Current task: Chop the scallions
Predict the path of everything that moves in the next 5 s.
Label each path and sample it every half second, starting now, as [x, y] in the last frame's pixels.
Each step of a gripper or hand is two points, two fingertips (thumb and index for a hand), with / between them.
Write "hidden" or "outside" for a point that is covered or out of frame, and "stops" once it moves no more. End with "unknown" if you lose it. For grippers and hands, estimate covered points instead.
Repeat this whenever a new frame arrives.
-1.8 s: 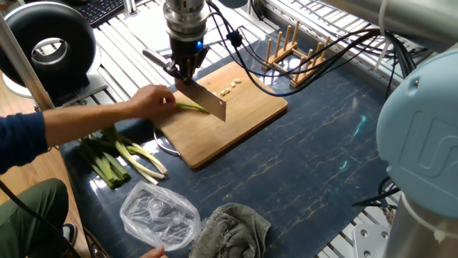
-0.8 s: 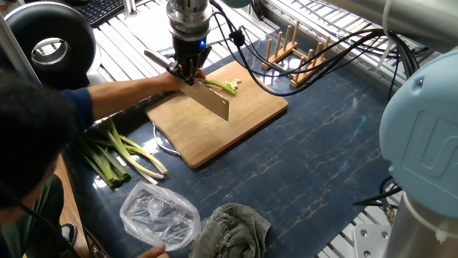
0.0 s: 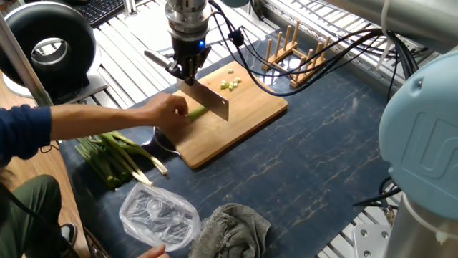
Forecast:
steel cleaver: [197, 92] [201, 90] [207, 88] [210, 88] [210, 90] [210, 92] [212, 92] [213, 92] [214, 93] [215, 95] [210, 95]
human hand on the left: [186, 120]/[188, 113] [127, 159]/[131, 152] [87, 182]/[94, 176] stops
gripper: [189, 83]/[190, 83] [195, 80]/[195, 80] [201, 79]/[202, 78] [203, 81]/[203, 81] [203, 83]/[204, 83] [204, 84]/[204, 84] [205, 85]/[205, 84] [208, 85]/[208, 85] [210, 87]/[210, 86] [207, 88]/[207, 88] [196, 85]/[196, 85]

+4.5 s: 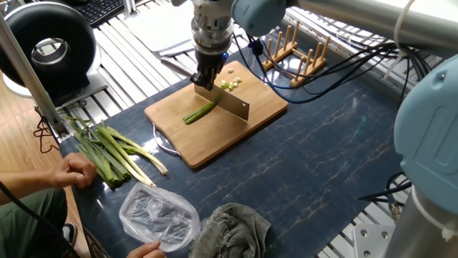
steel cleaver: [215, 95] [210, 95] [206, 96] [201, 96] [201, 98] [202, 100] [199, 101] [194, 98] [197, 95] [202, 93] [203, 93]
light green scallion stalk: [202, 113] [198, 115] [194, 118] [190, 120] [190, 120] [190, 120] [189, 119] [183, 118] stops
dark green scallion piece: [195, 113] [192, 114] [189, 116] [186, 118] [186, 118] [185, 118] [183, 118] [177, 116] stops
gripper: [207, 88]/[208, 88] [197, 86]/[197, 85] [191, 84]/[191, 84] [192, 86]/[193, 86] [196, 92]/[196, 91] [196, 93]/[196, 92] [192, 93]/[192, 93] [186, 89]/[187, 89] [190, 85]/[191, 85] stops

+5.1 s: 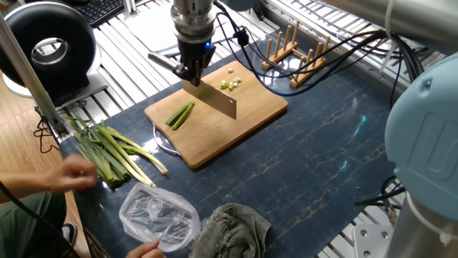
steel cleaver: [203, 92] [209, 89] [212, 87] [212, 87] [214, 86] [217, 86] [218, 87] [220, 89] [218, 90] [216, 90] [213, 90]
light green scallion stalk: [184, 116] [188, 115] [197, 111] [208, 108] [208, 109] [208, 110] [208, 110] [208, 110] [207, 110] [202, 109] [198, 109]
dark green scallion piece: [177, 114] [182, 112] [194, 108] [203, 105] [203, 105] [203, 105] [203, 105] [203, 105] [202, 104] [198, 104] [195, 103]
human hand on the left: [89, 183]/[96, 177] [161, 126]/[161, 114] [184, 121]/[187, 112] [189, 119]/[193, 111] [162, 136]/[168, 127] [135, 152]/[144, 143] [105, 165]/[115, 160] [80, 173]/[88, 175] stops
gripper: [195, 84]/[195, 84] [202, 81]/[203, 81] [204, 78]/[204, 78] [203, 78]/[204, 78] [205, 77]/[205, 77] [208, 76]/[209, 76] [211, 78]/[212, 78] [212, 80]/[212, 80] [212, 82]/[212, 82] [209, 83]/[210, 83] [205, 82]/[205, 81]

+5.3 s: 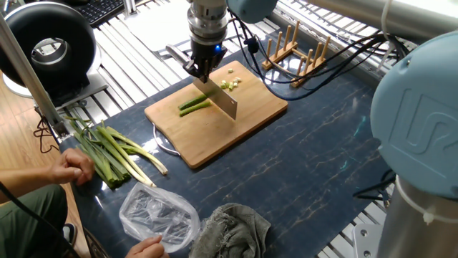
steel cleaver: [211, 90] [216, 92] [216, 94] [213, 97] [210, 98] [209, 99] [209, 97] [208, 93] [208, 94] [204, 95] [199, 90]
gripper: [204, 80]/[204, 80] [209, 81]/[209, 81] [209, 85]/[209, 85] [206, 87]/[206, 87] [204, 89]/[204, 88] [199, 87]/[199, 87] [200, 85]/[201, 85] [201, 84]/[202, 84] [201, 84]/[202, 84] [198, 84]/[199, 84] [191, 79]/[192, 79]

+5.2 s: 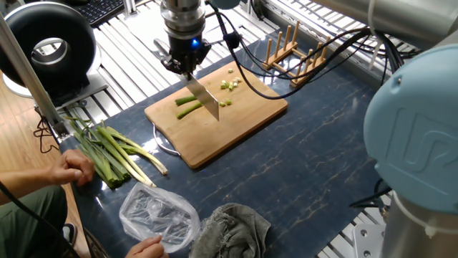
steel cleaver: [198, 89] [200, 91] [201, 92] [200, 93] [203, 92] [206, 90] [209, 91] [208, 92] [205, 92] stops
human hand on the left: [82, 174]/[89, 176] [120, 142]/[125, 134] [162, 116]/[163, 100] [184, 114]/[182, 97] [186, 111]/[187, 99] [188, 106]/[187, 97] [185, 109]/[188, 98] [181, 111]/[187, 99] [147, 136]/[153, 125] [95, 177]/[102, 168] [89, 183]/[99, 176]
gripper: [188, 78]/[189, 77] [194, 78]/[195, 78] [193, 82]/[193, 81] [193, 82]/[193, 81] [195, 81]/[196, 81] [199, 80]/[199, 80] [202, 80]/[202, 80] [199, 81]/[199, 81] stops

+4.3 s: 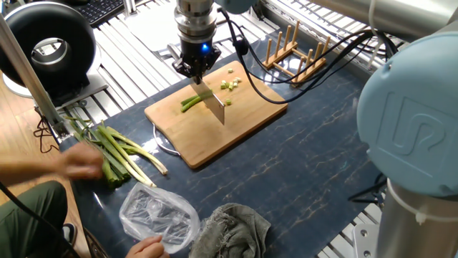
steel cleaver: [205, 92] [204, 93] [203, 93] [203, 94] [202, 93] [201, 94] [199, 96] [197, 97] stops
human hand on the left: [98, 174]/[104, 164] [91, 181]/[100, 173] [85, 187]/[97, 181] [82, 189]/[96, 185] stops
gripper: [197, 82]/[198, 81] [196, 82]/[197, 82] [196, 82]/[196, 82] [195, 82]/[195, 82] [195, 82]/[195, 82] [196, 82]/[196, 82] [194, 84]/[194, 83] [189, 85]/[190, 85] stops

